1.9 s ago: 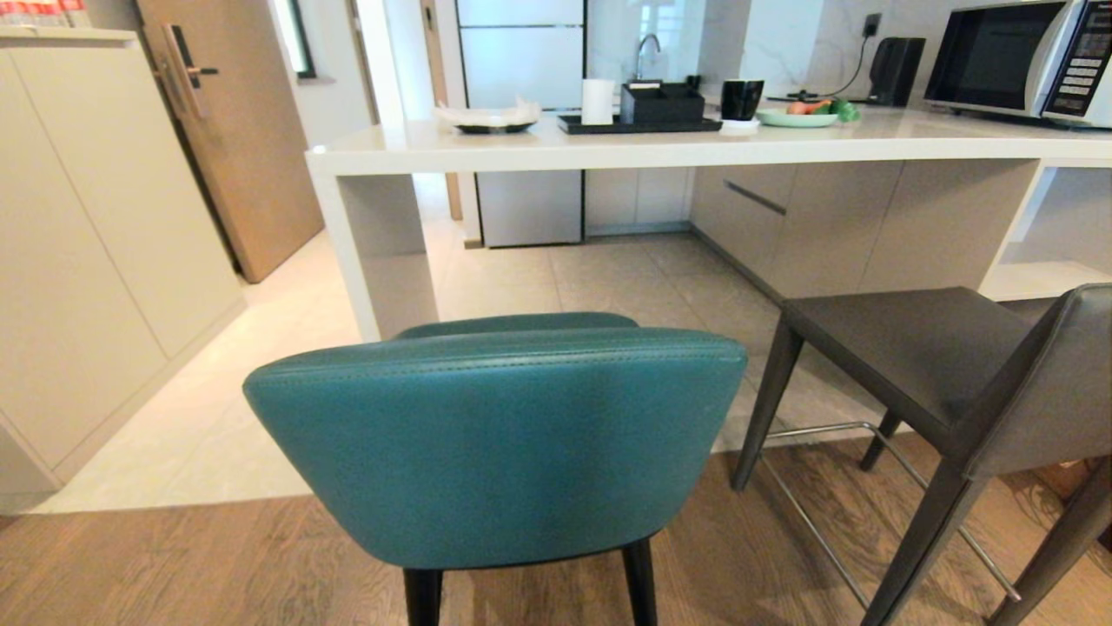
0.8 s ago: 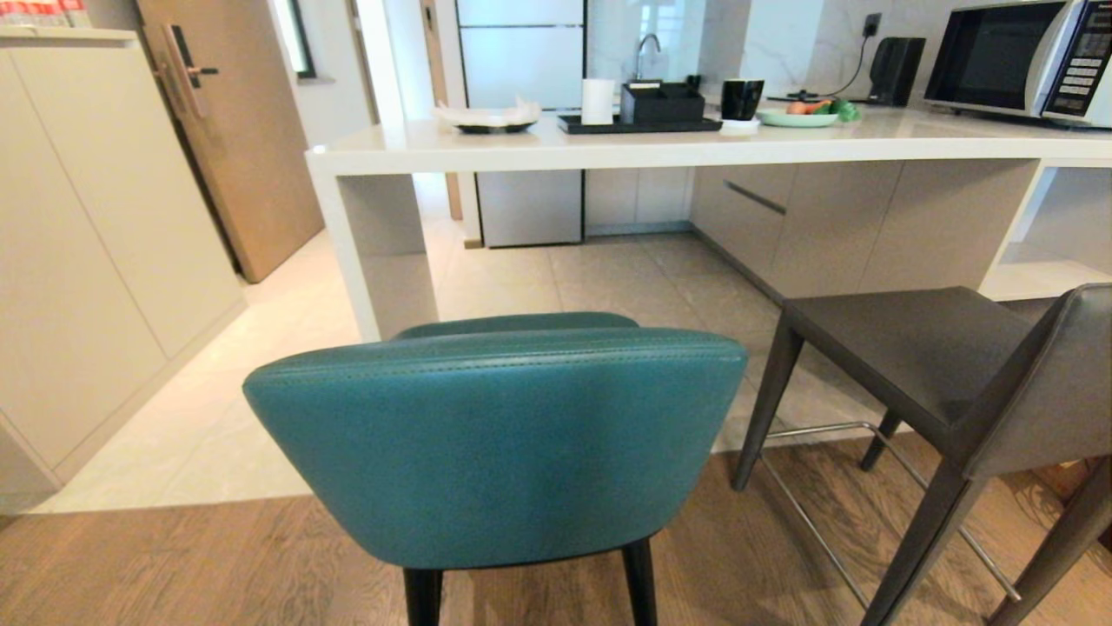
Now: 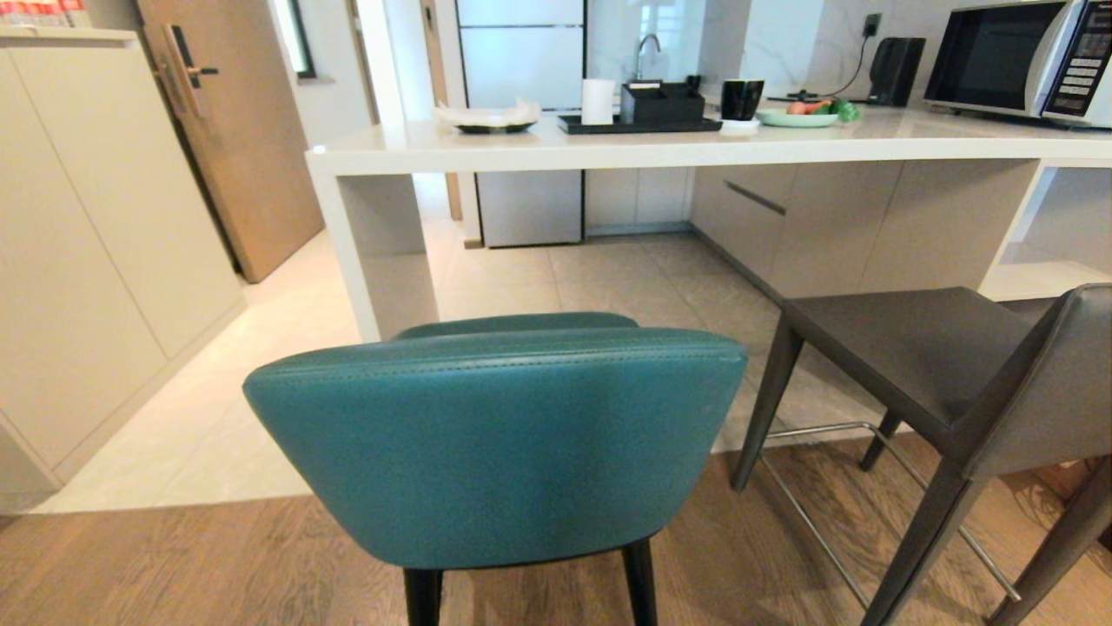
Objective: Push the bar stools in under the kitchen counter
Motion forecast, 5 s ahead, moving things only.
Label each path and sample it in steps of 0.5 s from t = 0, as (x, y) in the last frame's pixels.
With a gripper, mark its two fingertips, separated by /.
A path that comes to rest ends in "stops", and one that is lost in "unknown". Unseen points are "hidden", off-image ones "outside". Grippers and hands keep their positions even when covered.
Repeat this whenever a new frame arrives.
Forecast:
gray leather bar stool: (961, 417) (961, 417) (961, 417) (961, 417) (944, 417) (924, 416) (903, 416) (864, 413) (809, 413) (745, 415) (681, 417)

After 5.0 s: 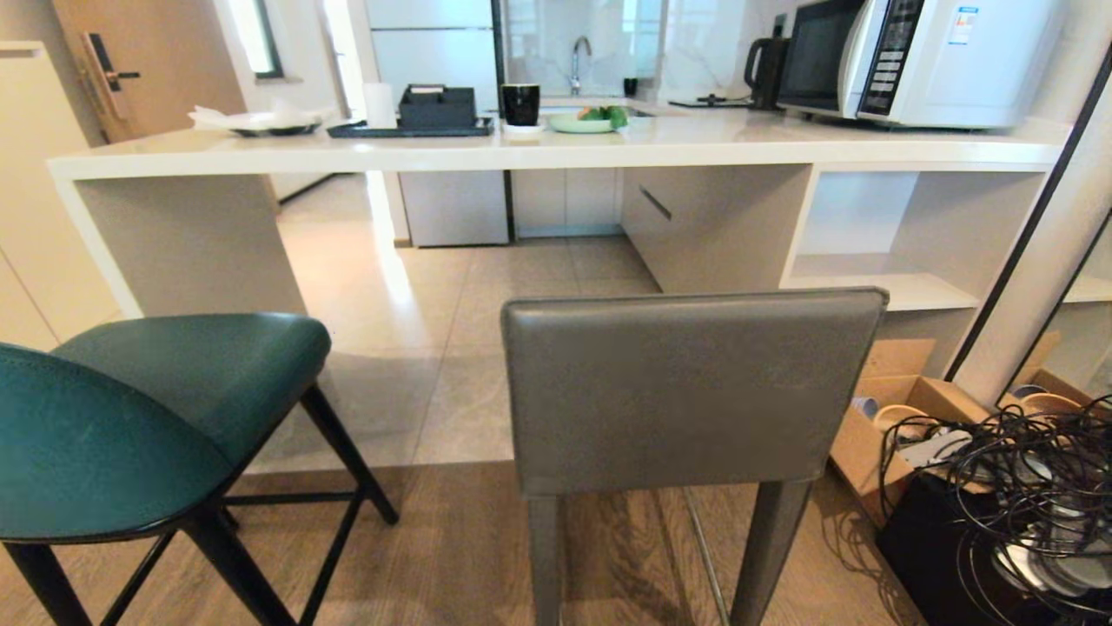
gray leather bar stool: (681, 417) (628, 420) (582, 423) (582, 424) (586, 442) (589, 464) stops
robot's left gripper: outside outside outside outside outside outside outside outside (9, 559)/(13, 559) (232, 395)/(235, 395) (342, 387)/(344, 388)
robot's right gripper: outside outside outside outside outside outside outside outside outside (982, 376)/(984, 376) (833, 375)/(835, 375)

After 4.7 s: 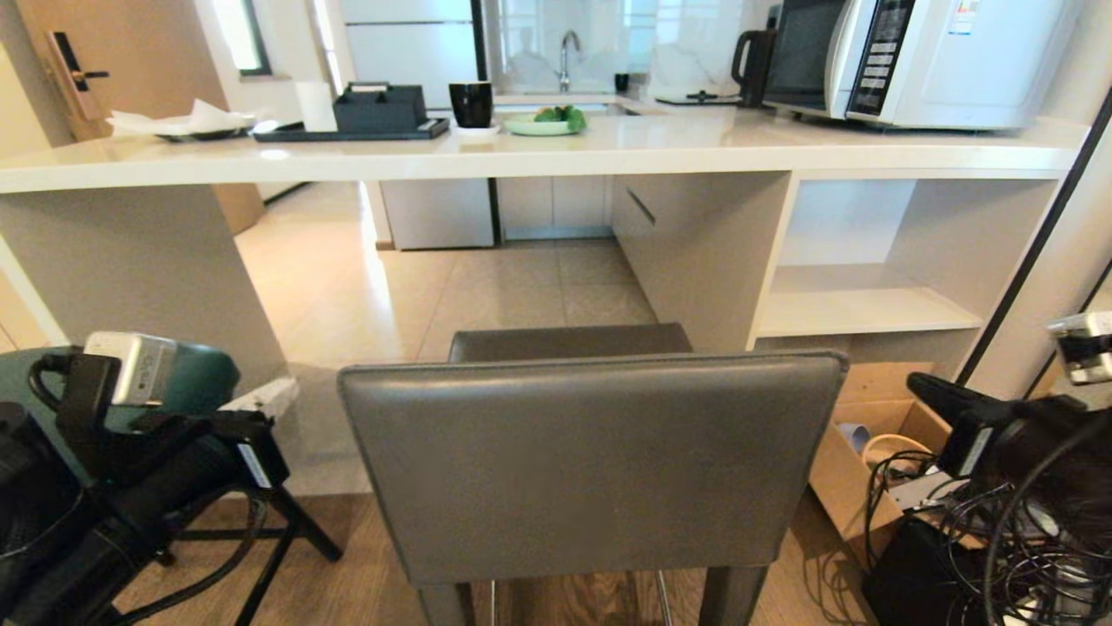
gray leather bar stool: (589, 464) (589, 464) (589, 464) (598, 460) (601, 459) (604, 462) (597, 456) (588, 449) (590, 443) (596, 436) (589, 433)
robot's left gripper: (291, 374)/(294, 374) (348, 390)/(351, 390) (387, 404)/(390, 405) (423, 422)/(425, 423) (429, 413)/(431, 414) (428, 414)/(431, 414) (430, 420)/(433, 421) (431, 429)/(434, 430) (445, 418)/(448, 419) (452, 361)/(455, 361) (426, 356)/(429, 357)
robot's right gripper: (916, 371)/(917, 370) (816, 377)/(817, 376) (795, 388)/(796, 387) (760, 380)/(761, 380) (769, 387)/(771, 386) (776, 392)/(777, 392) (778, 396)/(780, 395) (757, 352)/(759, 351) (743, 347)/(745, 347) (744, 362)/(746, 361) (737, 370)/(739, 370)

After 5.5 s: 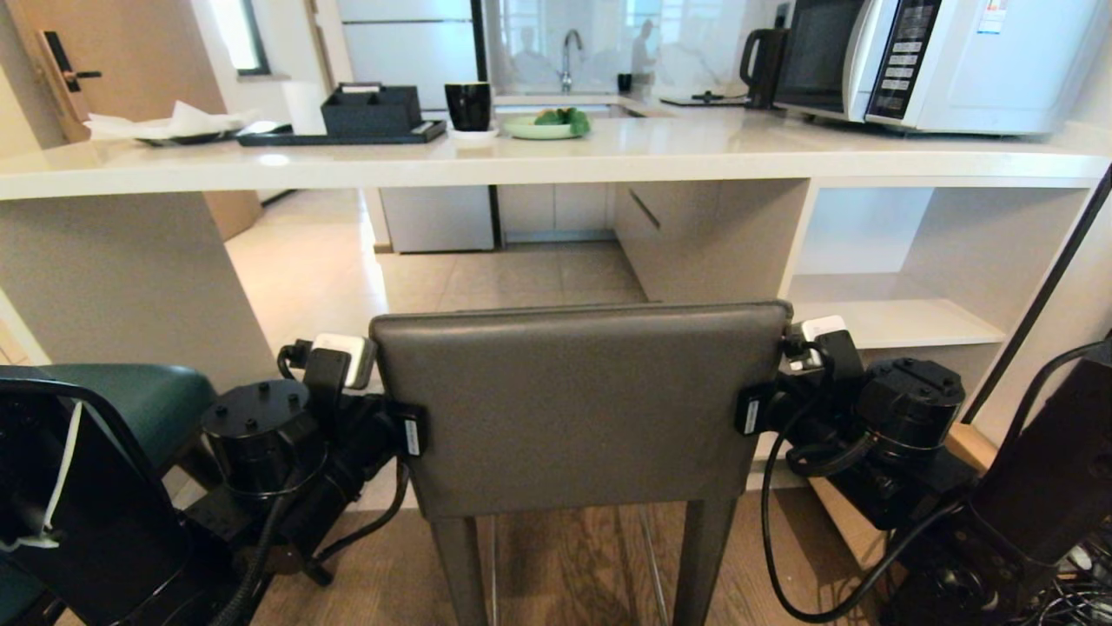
robot's left gripper: (429, 376)/(431, 377) (432, 383)/(434, 383) (430, 383)/(433, 383) (454, 373)/(457, 373) (455, 375)/(457, 375) (451, 376)/(454, 376) (409, 383)/(412, 384) (350, 378)/(352, 378) (276, 387)/(280, 387) (140, 392)/(144, 392) outside
robot's right gripper: (724, 357)/(726, 356) (727, 365)/(728, 365) (726, 362)/(728, 361) (737, 356)/(738, 356) (729, 349)/(730, 348) (733, 354)/(734, 354) (768, 350)/(770, 350) (815, 355)/(817, 355) (882, 379)/(884, 378) (986, 406)/(988, 406) outside

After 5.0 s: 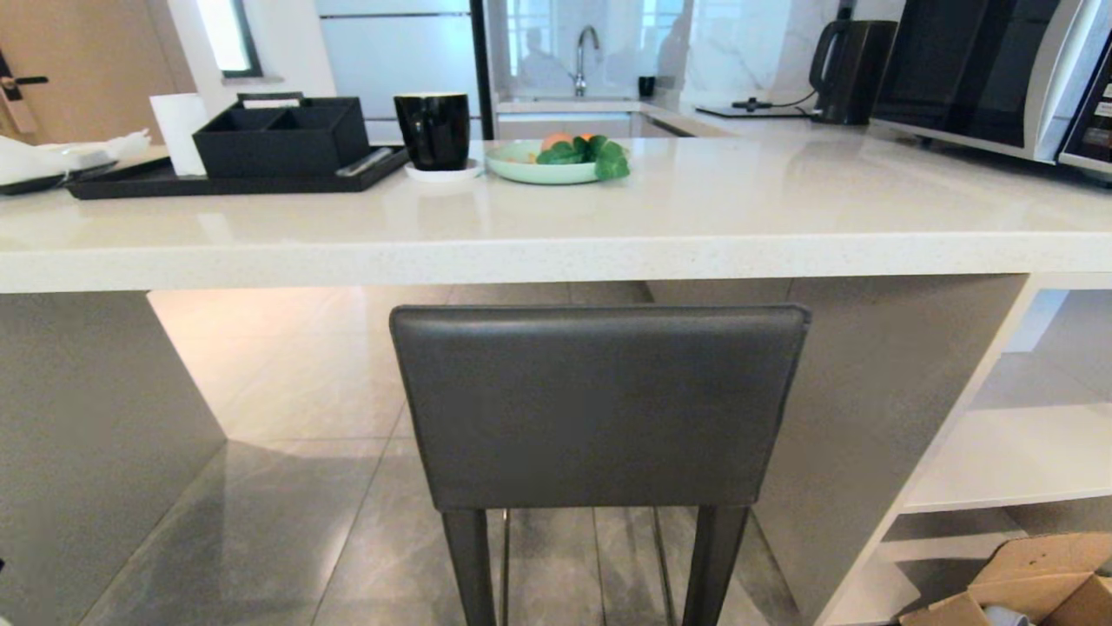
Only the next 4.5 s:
gray leather bar stool: (596, 429) (596, 429) (596, 429) (596, 429) (596, 429) (596, 429) (596, 429) (595, 426) (593, 416) (591, 406)

